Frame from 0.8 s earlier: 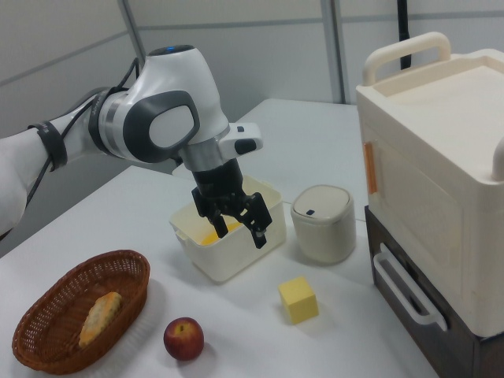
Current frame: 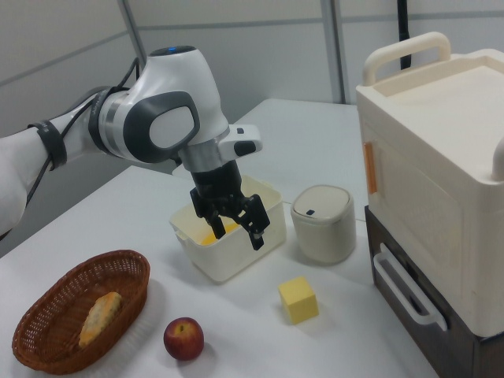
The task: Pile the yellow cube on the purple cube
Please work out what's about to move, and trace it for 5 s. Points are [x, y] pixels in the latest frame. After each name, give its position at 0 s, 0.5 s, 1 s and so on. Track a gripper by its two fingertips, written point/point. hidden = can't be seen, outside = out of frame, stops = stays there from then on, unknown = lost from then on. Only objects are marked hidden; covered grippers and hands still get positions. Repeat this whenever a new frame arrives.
yellow cube: [298, 300] [298, 300] [298, 300] [298, 300] [298, 300] [298, 293] [298, 285] [299, 290] [303, 309] [302, 337] [293, 376]
gripper: [259, 247]/[224, 237] [254, 248]/[220, 237] [267, 257]/[239, 239] [303, 273]/[282, 249] [309, 298]/[291, 272] [310, 309]/[293, 285] [312, 295]/[298, 281] [307, 289]/[288, 277] [322, 314]/[297, 300] [320, 336]/[292, 323] outside/[284, 376]

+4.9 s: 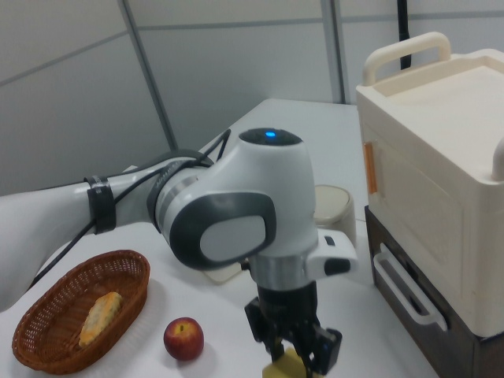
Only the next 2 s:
gripper: outside/[282, 369] outside outside outside [319, 348]/[267, 331]

